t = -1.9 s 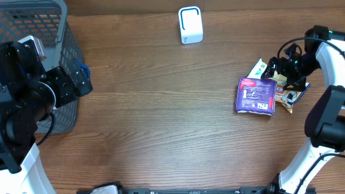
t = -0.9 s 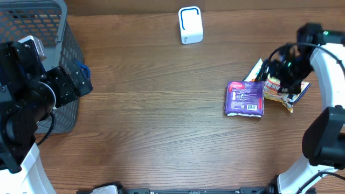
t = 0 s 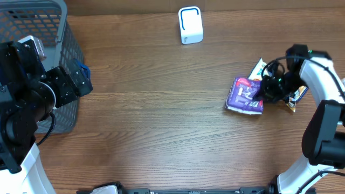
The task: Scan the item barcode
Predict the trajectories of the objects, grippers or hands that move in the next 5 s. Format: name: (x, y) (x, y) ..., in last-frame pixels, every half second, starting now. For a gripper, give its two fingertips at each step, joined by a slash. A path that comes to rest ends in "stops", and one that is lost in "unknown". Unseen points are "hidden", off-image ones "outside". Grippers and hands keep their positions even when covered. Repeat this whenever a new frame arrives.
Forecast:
purple and pink Carefree pack: (245, 95) (263, 94) (229, 98) (215, 112) (208, 120) (208, 120) (208, 122) (206, 129) (205, 130) (199, 123) (204, 97)
robot's right gripper: (255, 100)/(256, 100) (270, 95)/(271, 95) (235, 108)/(239, 108) (188, 126)/(214, 122) (211, 88)/(237, 91) (204, 87)/(224, 82) (208, 108)/(219, 105) (209, 118)/(224, 116) (208, 123)/(220, 120) (205, 117)/(205, 117) (220, 83)/(221, 84)

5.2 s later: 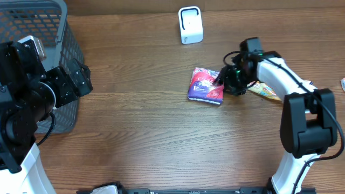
purple and pink Carefree pack: (206, 86) (201, 84) (192, 45) (197, 18) (222, 13) (262, 6) (344, 37) hidden hidden hidden hidden
robot's right gripper: (212, 85)/(222, 91) (213, 86)/(213, 86) (202, 30)/(202, 30) (208, 12)/(208, 12) (208, 20)/(208, 20) (289, 10)/(289, 10) outside outside (340, 38)/outside (289, 68)/(308, 81) (253, 95)/(271, 109)

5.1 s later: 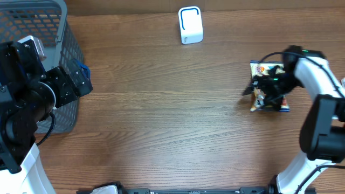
pale yellow snack bag: (268, 86) (268, 88) (268, 86) (266, 87) (222, 79) (195, 78) (196, 86) (196, 92) (195, 92) (194, 92) (193, 93)
robot's right gripper: (241, 96)/(258, 108) (245, 75)/(270, 82) (245, 93)/(271, 93) (262, 98)/(263, 98) (215, 76)/(215, 76) (182, 98)/(182, 98) (208, 84)/(218, 95) (211, 83)/(226, 85) (188, 104)/(205, 90) (186, 105)/(200, 91) (192, 100)/(192, 100)

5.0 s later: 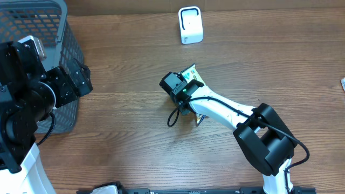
pale yellow snack bag: (193, 93) (172, 99) (161, 103) (172, 107) (178, 109) (180, 111) (183, 113) (186, 115) (190, 119) (193, 121) (190, 117)
robot's right gripper: (192, 100)/(192, 100) (161, 96)/(161, 96) (158, 107)/(158, 107) (190, 98)/(196, 104) (210, 88)/(211, 88) (181, 105)/(181, 105) (189, 117)/(189, 117) (194, 114)/(194, 114) (200, 128)/(200, 128) (189, 111)/(190, 111) (174, 94)/(174, 94)

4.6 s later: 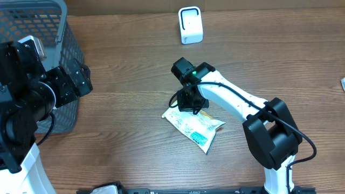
pale yellow snack bag: (193, 121) (190, 115) (189, 114) (189, 114) (189, 114) (189, 114) (188, 114) (188, 114) (189, 114) (187, 112) (174, 108)
robot's left gripper: (50, 89)/(86, 72) (50, 89)/(86, 72) (50, 89)/(86, 72) (58, 87)/(91, 70) (145, 109)/(157, 107) (176, 107)/(176, 107) (165, 108)/(165, 108) (147, 104)/(147, 104) (182, 104)/(182, 104) (177, 113)/(177, 113) (161, 98)/(161, 98)
robot's right gripper: (188, 110)/(188, 110) (176, 94)/(176, 94) (216, 71)/(218, 72) (228, 73)/(260, 77) (255, 70)/(260, 72) (235, 84)/(235, 84) (210, 108)/(210, 108) (203, 128)/(203, 128) (205, 115)/(205, 115) (213, 112)/(213, 112) (220, 98)/(223, 99)

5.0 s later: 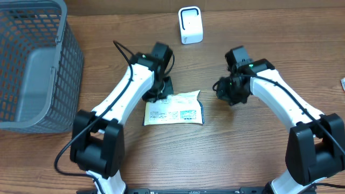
pale yellow snack bag: (174, 108) (174, 108) (173, 109) (170, 114) (170, 115) (171, 115) (209, 91) (232, 81) (215, 94) (203, 99) (203, 99)
robot's left gripper: (161, 98)/(161, 98) (128, 91)/(140, 85) (123, 104)/(147, 93) (122, 110)/(147, 99) (132, 127)/(153, 116) (134, 128)/(155, 116) (134, 126)/(156, 115) (134, 125)/(156, 114) (134, 125)/(156, 113) stops
robot's right gripper: (220, 98)/(223, 99) (190, 80)/(209, 84) (187, 90)/(197, 90) (194, 110)/(200, 110) (179, 100)/(199, 99) (180, 117)/(181, 117) (224, 83)/(224, 83) (247, 92)/(247, 92) (192, 107)/(211, 105) (193, 94)/(218, 93) (189, 96)/(215, 100)

